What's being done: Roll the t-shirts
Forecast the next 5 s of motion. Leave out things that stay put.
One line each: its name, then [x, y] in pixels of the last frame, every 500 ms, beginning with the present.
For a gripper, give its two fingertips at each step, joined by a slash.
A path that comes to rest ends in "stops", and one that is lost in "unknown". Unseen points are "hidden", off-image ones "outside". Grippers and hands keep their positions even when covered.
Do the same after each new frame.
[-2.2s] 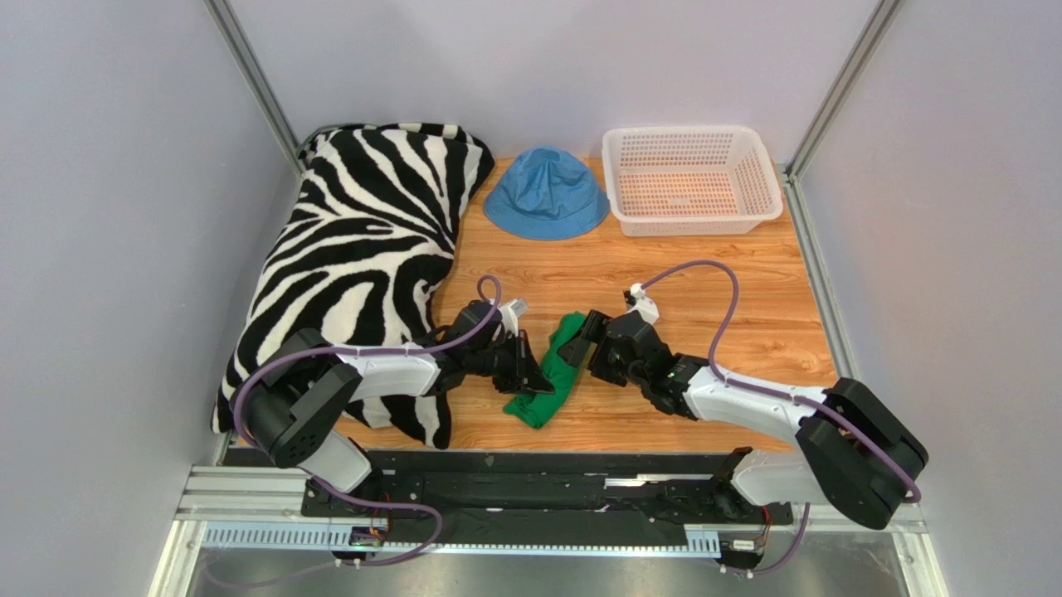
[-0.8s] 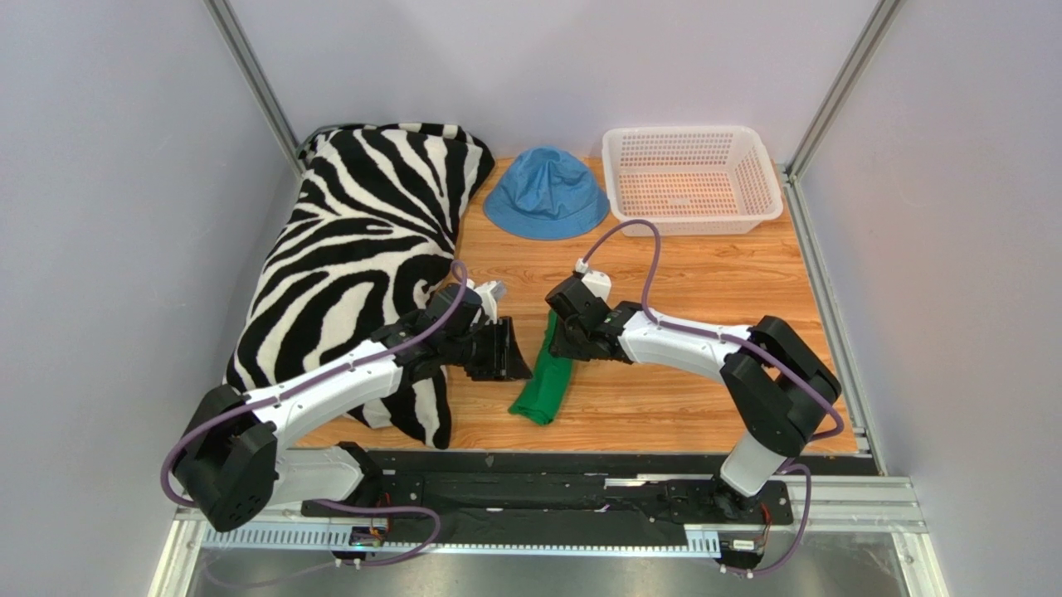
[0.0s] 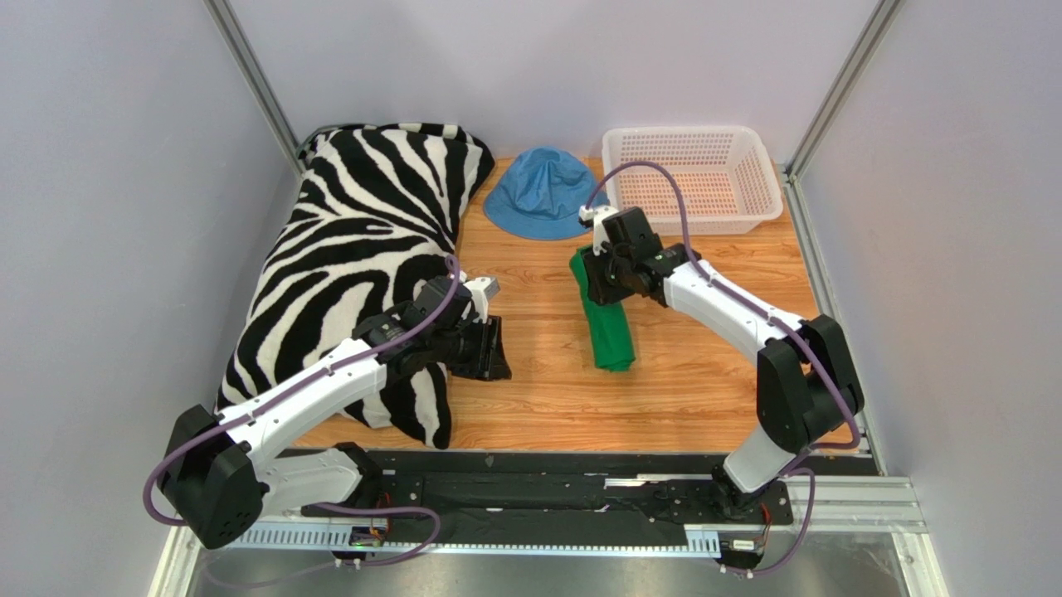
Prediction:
rolled green t-shirt: [604, 308] [623, 199] [634, 149] [637, 166] [639, 194] [636, 246] [629, 290] [619, 322] [596, 324] [597, 332] [602, 335]
white plastic basket: [690, 179] [690, 179] [690, 179] [688, 184] [685, 189] [684, 241] [679, 282] [671, 315] [649, 337] [637, 337] [635, 336]
robot's left gripper: [495, 372]/[509, 375] [498, 361]/[512, 363] [499, 348]/[513, 350] [497, 345]/[511, 346] [498, 340]/[512, 342] [512, 318]/[527, 318] [554, 291]/[574, 291] [581, 317]/[582, 317] [555, 311]/[555, 311] [542, 321]/[542, 321] [540, 324]/[540, 324]
robot's right gripper: [594, 295]/[602, 291] [617, 182]/[623, 179] [639, 115]/[641, 116] [646, 165]/[648, 168] [637, 192]/[641, 195] [639, 238]/[645, 242] [625, 292]/[632, 296] [616, 306]/[624, 309] [583, 301]/[589, 302] [597, 320]/[603, 322] [598, 319]/[604, 320]

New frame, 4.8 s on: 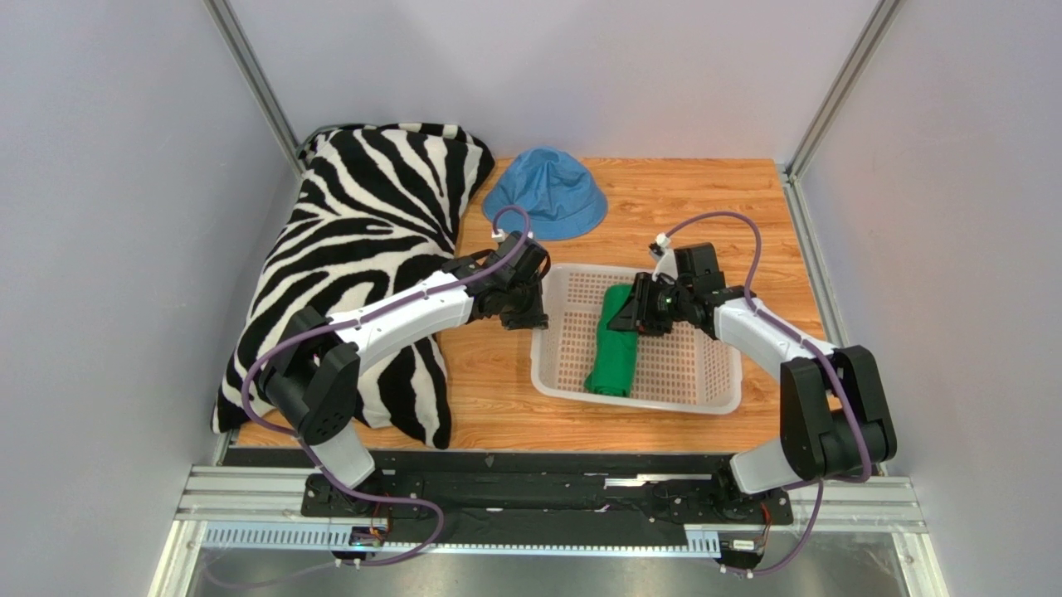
rolled green t-shirt: [616, 340] [570, 322] [602, 338] [632, 344] [652, 346] [657, 347] [647, 348] [647, 348] [649, 348] [649, 348] [668, 346]
robot's right gripper: [609, 326]/[616, 328] [557, 305]/[562, 304] [599, 330]/[605, 332] [625, 335]/[633, 336] [652, 333]/[661, 335] [651, 332]/[671, 334] [634, 337]/[645, 337] [640, 337]/[657, 337] [643, 336]/[673, 337] [608, 333]/[634, 334] [629, 353]/[653, 356]

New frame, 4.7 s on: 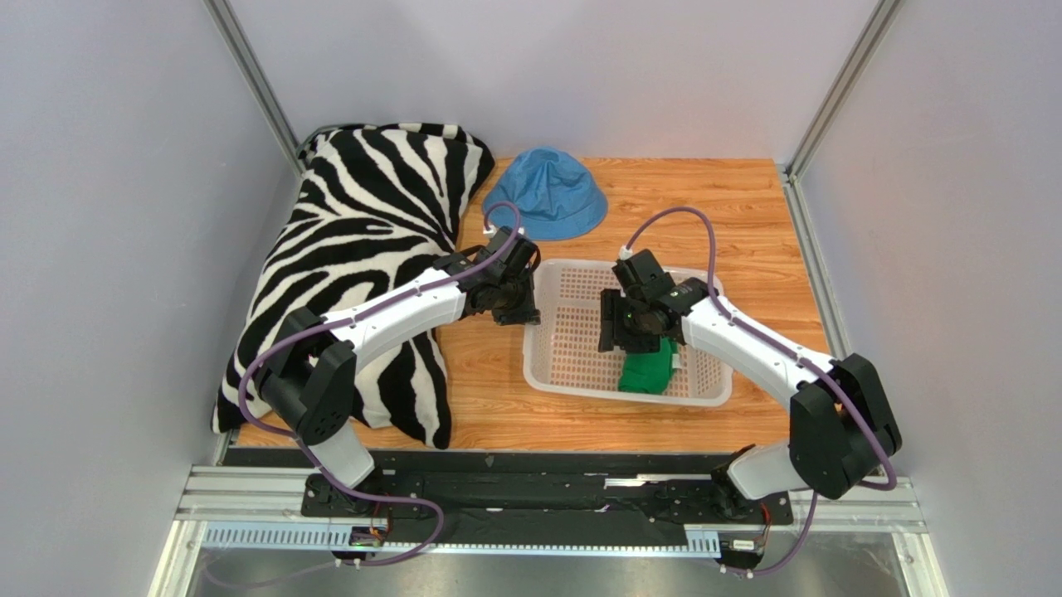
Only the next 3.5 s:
rolled green t-shirt: [649, 348] [678, 345] [690, 321] [714, 263] [725, 220] [731, 198] [733, 206] [735, 212]
white plastic basket: [627, 332] [629, 328] [647, 314] [674, 265] [688, 222] [695, 198] stops
robot's left gripper: [533, 320]/[533, 320] [534, 319]/[534, 319] [536, 315]/[548, 314] [531, 295]/[544, 294] [521, 299]/[534, 299] [511, 298]/[525, 298] [503, 299]/[533, 299] [492, 305]/[525, 307]
robot's right gripper: [602, 347]/[627, 349] [651, 352]/[676, 356] [667, 333]/[690, 340] [695, 277]/[715, 284] [721, 230]/[734, 244] [710, 200]/[717, 217] [709, 206]/[721, 235] [698, 214]/[724, 250]

